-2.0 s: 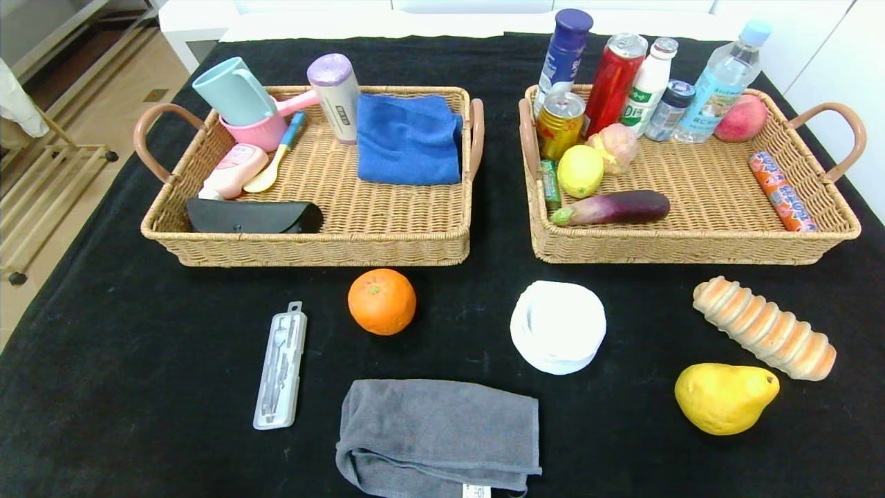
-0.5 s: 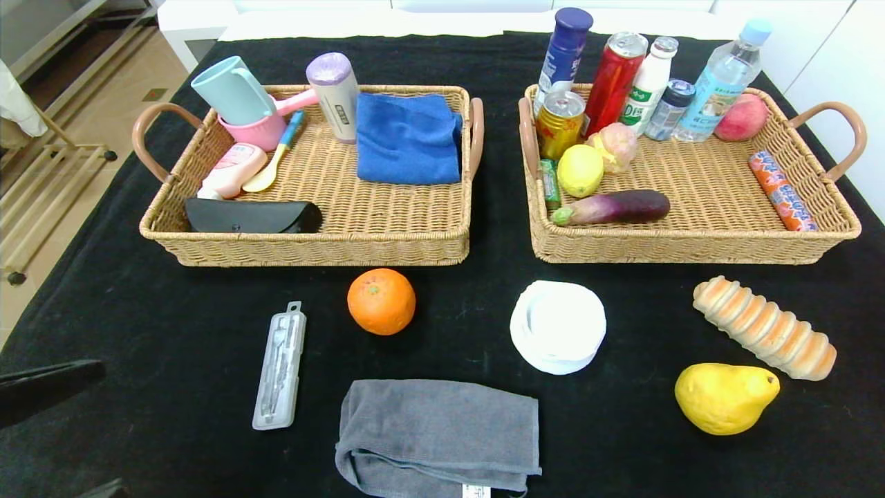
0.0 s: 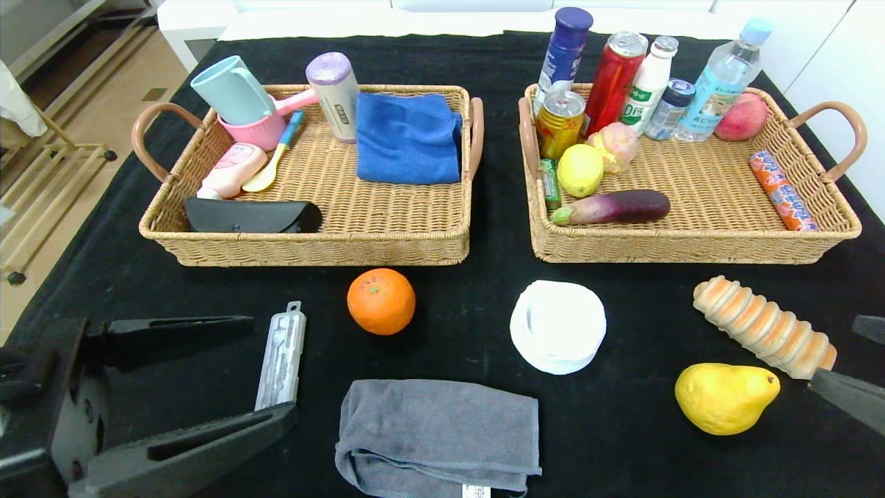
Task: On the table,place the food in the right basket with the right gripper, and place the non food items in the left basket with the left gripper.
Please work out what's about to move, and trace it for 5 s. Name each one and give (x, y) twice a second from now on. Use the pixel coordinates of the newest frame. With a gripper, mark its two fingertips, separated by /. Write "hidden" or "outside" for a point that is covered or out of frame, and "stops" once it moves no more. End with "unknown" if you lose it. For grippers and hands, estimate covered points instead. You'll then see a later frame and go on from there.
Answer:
robot's left gripper: (252, 329)/(286, 415) (257, 337)/(294, 420) (244, 376)/(282, 468) (229, 372)/(265, 473) (227, 366)/(262, 469) (228, 370)/(264, 472) stops
robot's right gripper: (815, 376)/(856, 325) (792, 377)/(839, 330) (799, 383)/(846, 334) (799, 380)/(849, 334) (803, 368)/(877, 337) (785, 338)/(873, 315) (754, 314)/(839, 301) (735, 323)/(815, 312) (728, 329)/(805, 319) (725, 333)/(801, 323) (741, 333)/(783, 327)

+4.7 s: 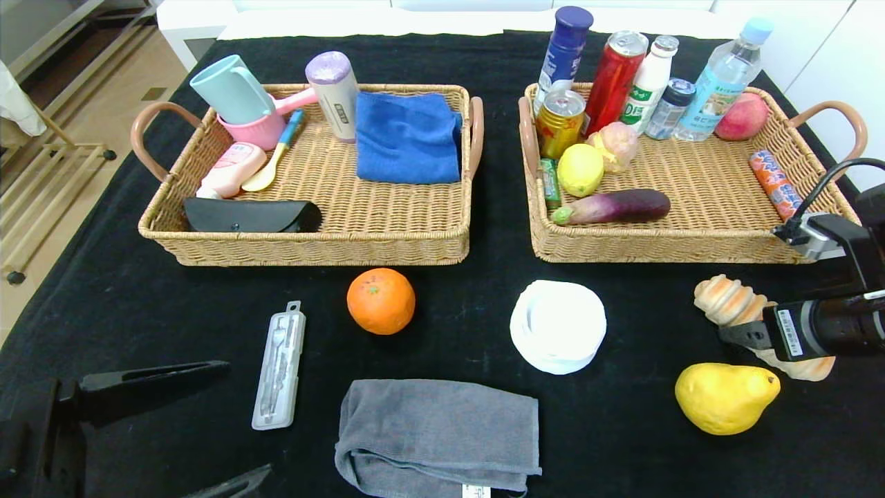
ridged bread roll: (763, 328) (762, 328) (762, 328) (763, 328) (775, 317) (809, 269) (821, 218) (779, 175) (754, 170) (743, 183) (742, 197)
robot's left gripper: (225, 372)/(260, 477) (226, 373)/(261, 478) (228, 374)/(264, 480) (230, 375)/(265, 480) (230, 375)/(266, 480) (228, 371)/(264, 478) (217, 343)/(253, 449) (220, 309)/(258, 407) (234, 300)/(275, 394) (232, 305)/(273, 399) (228, 308)/(269, 404)
robot's right gripper: (729, 333)/(796, 324) (748, 334)/(774, 330) (748, 336)/(767, 334) (750, 338)/(767, 336) (771, 329)/(787, 327) (818, 300)/(835, 297) (810, 215)/(828, 214) (766, 174)/(782, 175) (742, 169)/(756, 170) (722, 170)/(768, 173) (710, 170)/(774, 174)

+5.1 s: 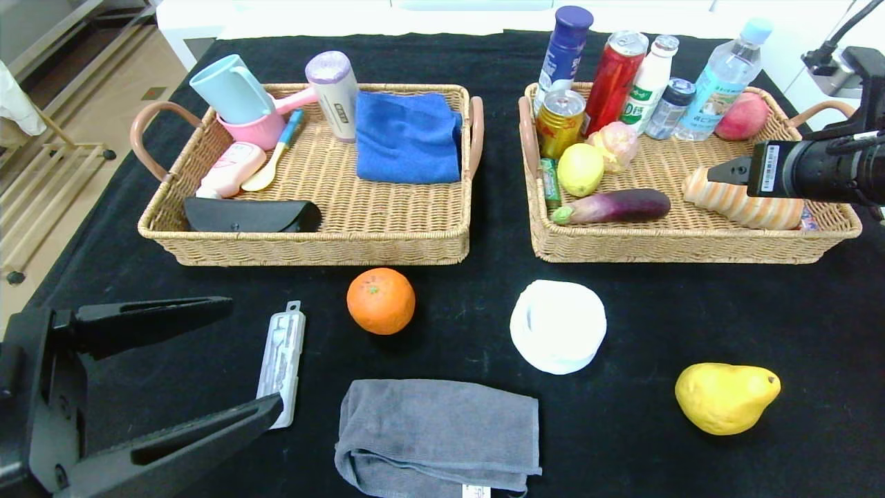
robot's left gripper: (228, 308)/(268, 405) (229, 315)/(270, 413) (231, 319)/(272, 419) (235, 324)/(276, 425) (235, 325)/(276, 428) (231, 324)/(272, 429) (230, 324)/(271, 430) (230, 325)/(271, 431) (230, 326)/(271, 433) (228, 327)/(268, 437) (228, 329)/(269, 439)
robot's right gripper: (717, 175)/(787, 178) (740, 241)/(830, 255) (750, 306)/(845, 323) (732, 338)/(829, 356) (704, 382)/(801, 397) (686, 392)/(780, 406) (675, 393)/(767, 406) (673, 397)/(765, 410) (671, 398)/(763, 411) (680, 399)/(755, 410) (686, 400)/(750, 409)

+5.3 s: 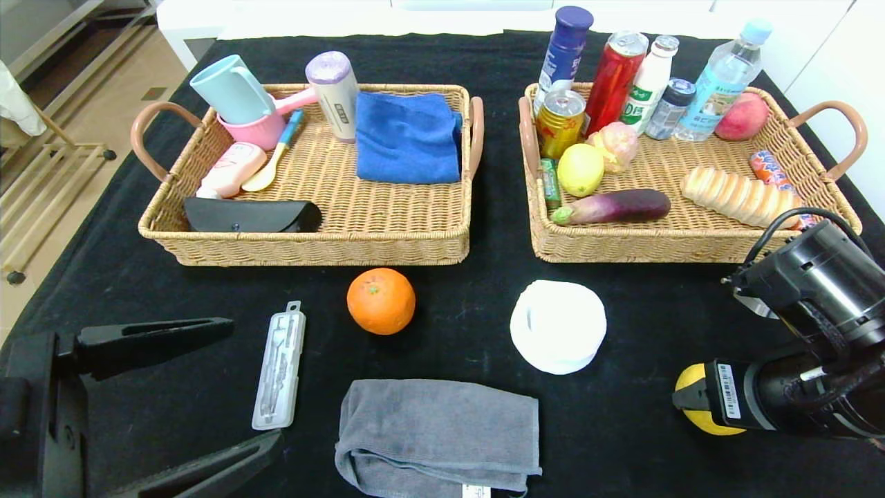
yellow pear: (725, 397) (744, 373) (763, 349) (781, 323) (775, 269) (769, 215) (743, 173) (719, 165) (712, 169) (695, 196) (689, 204)
robot's right gripper: (686, 400)/(750, 409) (687, 400)/(751, 409) (705, 387)/(770, 395) (741, 319)/(808, 329) (743, 255)/(809, 267) (729, 216)/(791, 230) (706, 174)/(762, 190) (687, 164)/(737, 179) (679, 168)/(731, 184) (678, 163)/(741, 182) (676, 170)/(746, 188)

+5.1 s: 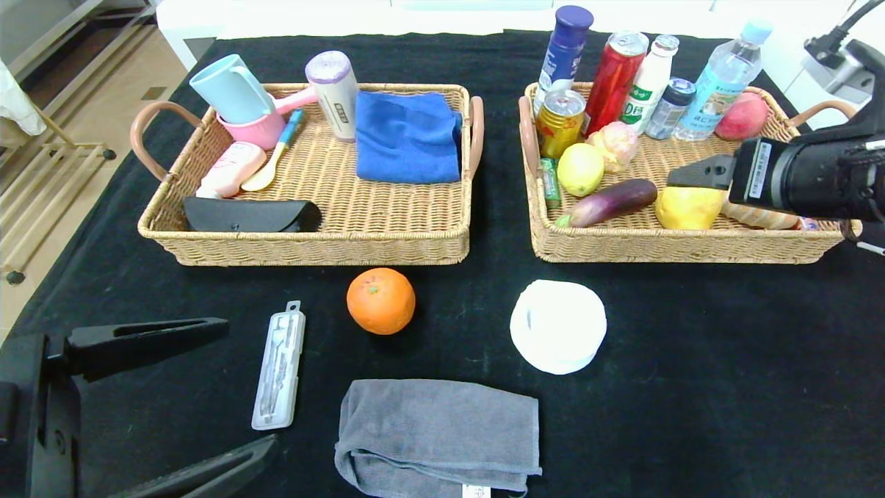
robot's left gripper: (223, 330)/(264, 446) (222, 328)/(264, 441) (225, 333)/(267, 445) (226, 315)/(278, 406) (209, 324)/(273, 394) (189, 325)/(270, 363) (203, 333)/(291, 349) (236, 340)/(318, 350) (241, 348)/(322, 355) (255, 352)/(311, 357) (270, 353)/(297, 355)
robot's right gripper: (675, 181)/(744, 194) (664, 263)/(716, 242) (677, 327)/(715, 274) (695, 353)/(731, 292) (698, 356)/(732, 294) (707, 343)/(742, 284) (710, 338)/(746, 281) (715, 329)/(753, 274) stops

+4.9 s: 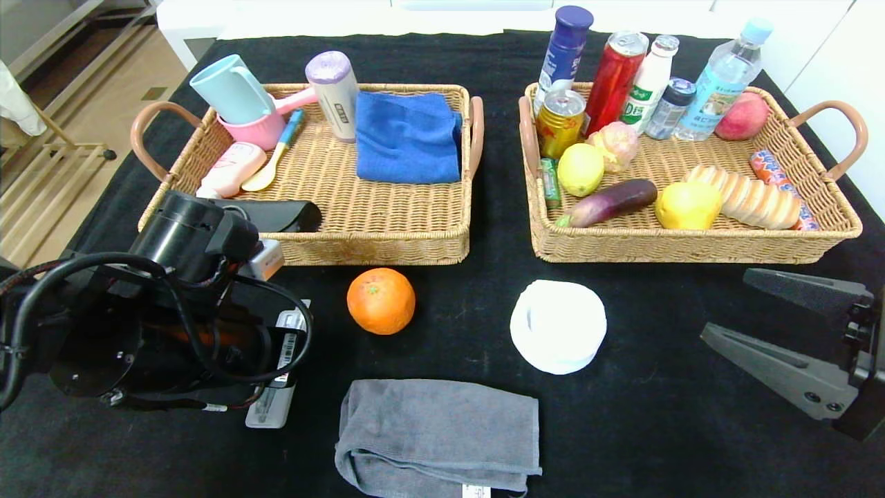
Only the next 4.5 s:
clear plastic cutlery case: (279, 367) (279, 367) (268, 346) (255, 324) (261, 235) (270, 156) (277, 140) (288, 142) (303, 154) (318, 166)
robot's left gripper: (269, 353)/(297, 355) (271, 354)/(299, 356) (267, 352)/(295, 354) (244, 318)/(274, 319) (244, 218)/(274, 215) (250, 150)/(277, 144) (265, 132)/(291, 125) (266, 139)/(296, 132) (258, 150)/(313, 137) (253, 162)/(319, 148)

